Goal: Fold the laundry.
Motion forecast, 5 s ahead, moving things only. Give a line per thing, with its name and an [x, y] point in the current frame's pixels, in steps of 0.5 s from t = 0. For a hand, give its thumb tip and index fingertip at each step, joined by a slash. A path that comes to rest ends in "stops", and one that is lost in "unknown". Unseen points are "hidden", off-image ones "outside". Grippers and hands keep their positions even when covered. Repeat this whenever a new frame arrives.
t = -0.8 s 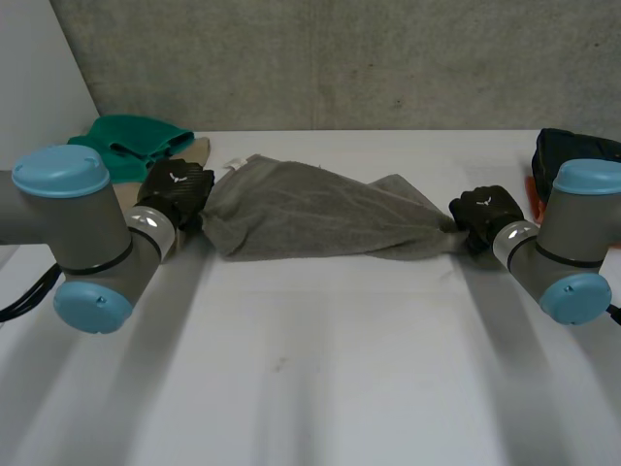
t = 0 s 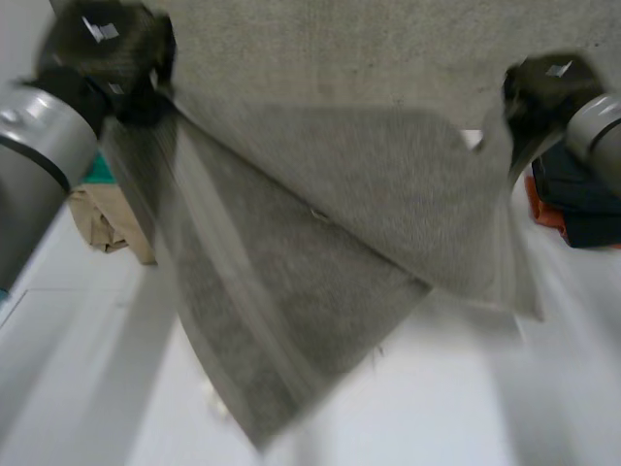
gray towel: [310, 234] [298, 311] [285, 223] [298, 241] [316, 271] [318, 141] [328, 130] [341, 215] [344, 252] [346, 193] [339, 110]
left robot hand: [158, 110]/[166, 89] [205, 202]/[213, 183] [225, 53]/[233, 27] [217, 57]/[228, 27] [203, 130]/[214, 105] [154, 87]/[164, 69] [159, 141]/[170, 125] [183, 255]/[194, 240] [151, 307]/[169, 291] outside outside
right robot hand: [519, 146]/[510, 120] [495, 195]/[487, 119] [470, 359]/[447, 278] [447, 318]/[438, 273] [482, 245]/[467, 225] [533, 96]/[516, 82] [518, 143]/[506, 126] [495, 263]/[482, 244] [537, 304]/[516, 287] outside outside

